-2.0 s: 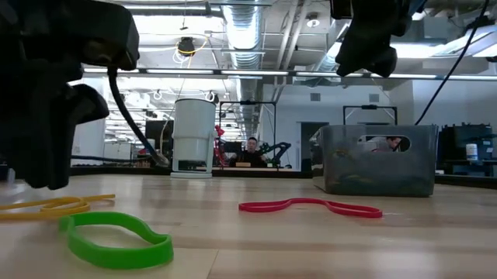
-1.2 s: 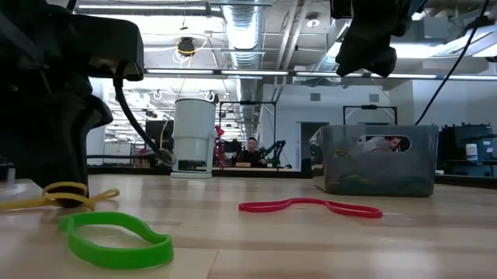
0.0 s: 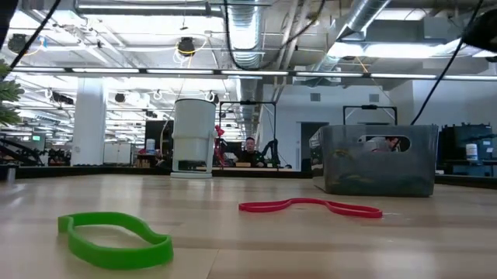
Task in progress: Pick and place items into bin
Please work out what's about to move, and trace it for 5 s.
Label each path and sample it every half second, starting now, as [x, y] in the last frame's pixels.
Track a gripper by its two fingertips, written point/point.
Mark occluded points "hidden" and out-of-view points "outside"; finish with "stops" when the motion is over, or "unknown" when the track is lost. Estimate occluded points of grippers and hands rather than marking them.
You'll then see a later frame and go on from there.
yellow rubber band: hidden hidden [346, 130] [339, 159] [335, 167] hidden hidden hidden hidden hidden hidden
red rubber band: hidden hidden hidden hidden hidden hidden hidden hidden hidden [450, 33] [412, 45]
robot's left gripper: outside [354, 48]/[354, 48] [357, 116]/[357, 116] [341, 140]/[342, 139] [337, 139]/[340, 137] [360, 3]/outside outside outside outside outside outside
robot's right gripper: outside outside outside outside outside outside/[486, 111] outside outside outside outside outside

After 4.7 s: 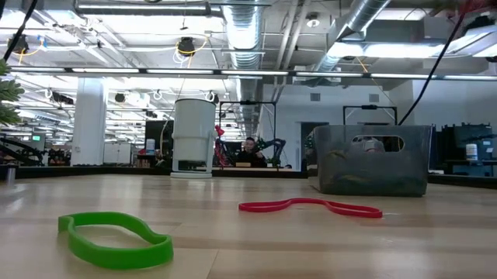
red rubber band: [311, 207] [311, 207] [311, 207] [311, 207] [311, 207] [311, 207] [311, 207] [311, 207] [306, 205] [301, 199] [304, 206]
red rubber band: [450, 33] [386, 54] [350, 96] [353, 141] hidden hidden hidden hidden hidden hidden hidden
translucent gray bin: [369, 160] [369, 160] [369, 160] [367, 160] [362, 160] stops
robot's left gripper: outside outside outside [189, 38]/[184, 35] [190, 37]/[185, 33] [191, 35]/[186, 31] [208, 22]/[206, 16] [275, 150]/[276, 149] [298, 202]/[303, 203] [288, 201]/[294, 203] [296, 174]/[302, 176]
robot's right gripper: outside outside [346, 86]/[346, 86] [346, 156]/[346, 156] [344, 180]/[344, 178] [354, 173]/[354, 171] [343, 100]/[342, 100] outside outside [421, 68]/[414, 76] [436, 107]/[428, 115]

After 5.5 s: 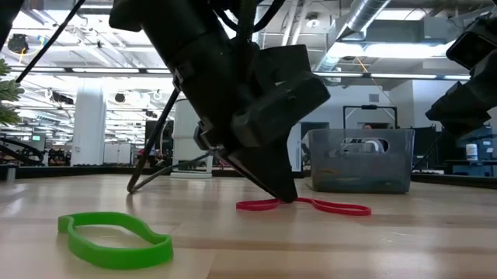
red rubber band: [304, 206] [325, 164] [346, 122] [353, 118] [349, 138] [346, 155] hidden hidden hidden hidden hidden
robot's left gripper: [281, 207]/[286, 210] [312, 162]/[312, 162] [352, 37]/[352, 37] [341, 108]/[341, 108] [330, 133]/[330, 133] [326, 137]/[326, 137] [322, 144]/[322, 144] [323, 144]/[326, 143] [315, 89]/[321, 85] [219, 2]/outside outside
robot's right gripper: [436, 107]/[427, 115] [436, 110]/[427, 117] [430, 113]/[423, 120] [433, 122]/[425, 127] [434, 126]/[426, 131] [434, 126]/[426, 131] [434, 126]/[426, 131] [434, 126]/[426, 131] [435, 130]/[427, 134] stops

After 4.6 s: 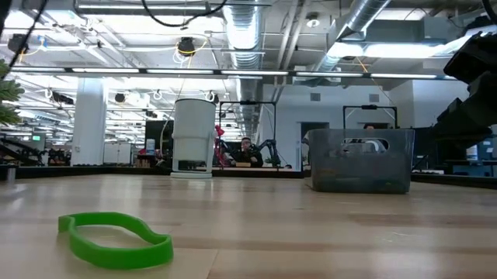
red rubber band: hidden hidden hidden hidden hidden hidden [23, 112] [221, 79] [326, 85] [348, 136] hidden
robot's left gripper: outside outside outside outside outside outside outside [252, 14]/[252, 14] [343, 49]/[343, 49] [351, 121]/[351, 121] [334, 147]/[334, 147]

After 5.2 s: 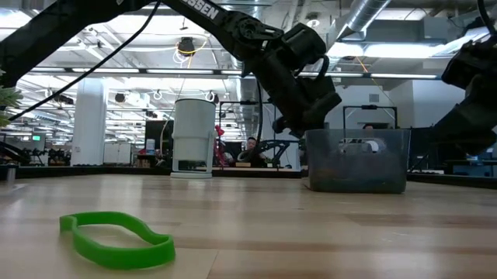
green rubber band: [118, 240] [118, 240] [118, 240] [118, 240] [118, 240] [118, 240] [118, 240] [118, 240] [180, 175] [335, 47] [335, 149]
robot's left gripper: [329, 152]/[329, 152] [325, 154]/[329, 154] [357, 40]/[362, 32] outside [163, 3]/outside [159, 136]/[141, 129] [143, 161]/[122, 157] [131, 230]/[108, 240] [235, 127]/[235, 127] [330, 29]/[330, 29] [337, 143]/[337, 143]
robot's right gripper: [432, 132]/[427, 139] [432, 133]/[428, 140] [433, 139]/[429, 146] [433, 141]/[430, 147] [428, 137]/[426, 144] [427, 138]/[424, 143] [427, 138]/[424, 144] [427, 140]/[424, 146] [426, 141]/[423, 146] [426, 141]/[423, 146] [429, 146]/[426, 150]

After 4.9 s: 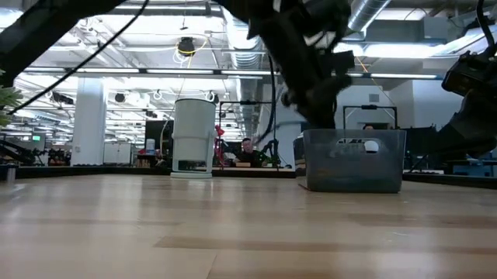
green rubber band: hidden hidden hidden hidden hidden hidden hidden hidden [365, 66] [334, 128] [345, 157]
robot's left gripper: [335, 129]/[336, 129] [337, 159]/[337, 159] [327, 128]/[329, 130] [289, 37]/[292, 37] outside outside outside outside outside outside outside
robot's right gripper: [428, 145]/[425, 150] [430, 146]/[427, 151] [424, 146]/[421, 150] outside/[464, 5] outside outside outside outside [349, 49]/[349, 49] [332, 121]/[332, 121] [349, 159]/[349, 159]

